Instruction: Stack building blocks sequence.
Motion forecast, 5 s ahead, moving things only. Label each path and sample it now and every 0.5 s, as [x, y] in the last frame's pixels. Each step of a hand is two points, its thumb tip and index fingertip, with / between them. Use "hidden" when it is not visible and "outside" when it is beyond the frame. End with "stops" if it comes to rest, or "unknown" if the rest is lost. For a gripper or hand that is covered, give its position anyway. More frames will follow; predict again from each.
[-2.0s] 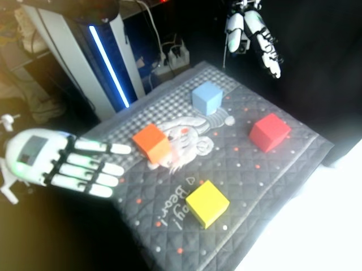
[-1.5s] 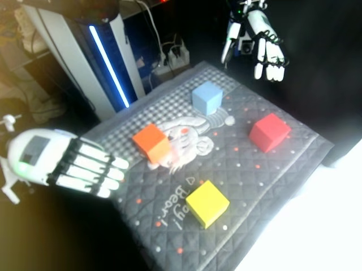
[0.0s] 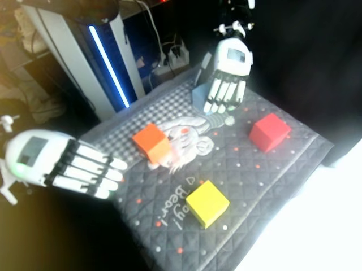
light blue cube: [207, 98] [218, 92] [243, 90] [272, 97] [279, 105] [278, 111] [277, 116] [278, 118] stops
right robot hand: [195, 86]/[206, 111] [206, 78]/[219, 101] [228, 77]/[253, 98] [255, 86]/[290, 106] [262, 95]/[296, 115] [260, 100]/[294, 122] [260, 106]/[293, 129] [260, 108]/[293, 132] [259, 110]/[295, 136] [253, 108]/[296, 135] [229, 87]/[290, 108]

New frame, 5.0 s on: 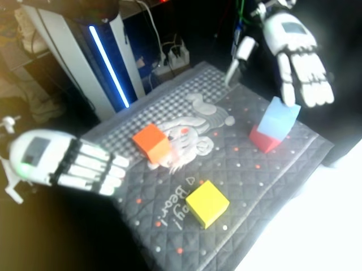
orange cube: [152, 143] [152, 143] [152, 143] [152, 143] [152, 144] [154, 145] [161, 148] [184, 166] [200, 183] [211, 192] [212, 194]
left robot hand: [104, 151]/[128, 163] [120, 128]/[148, 128] [130, 121]/[169, 109] [136, 129]/[180, 117] [137, 136]/[177, 130] [138, 139]/[173, 137] [143, 141]/[182, 133] [164, 157]/[212, 153] [178, 174]/[231, 181] [189, 182]/[241, 197] [191, 184]/[242, 198]
right robot hand: [226, 85]/[290, 105] [204, 63]/[252, 71] [201, 61]/[250, 72] [202, 63]/[251, 74] [204, 65]/[251, 76] [205, 66]/[252, 77] [205, 67]/[253, 78] [204, 66]/[251, 79] stops

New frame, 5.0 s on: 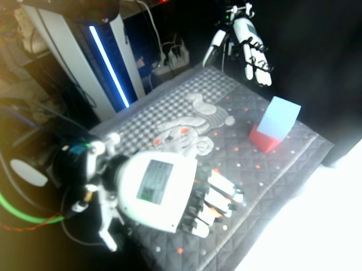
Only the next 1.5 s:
left robot hand: [191, 184]/[242, 198] [189, 185]/[239, 199] [184, 172]/[236, 168] [178, 158]/[234, 137]

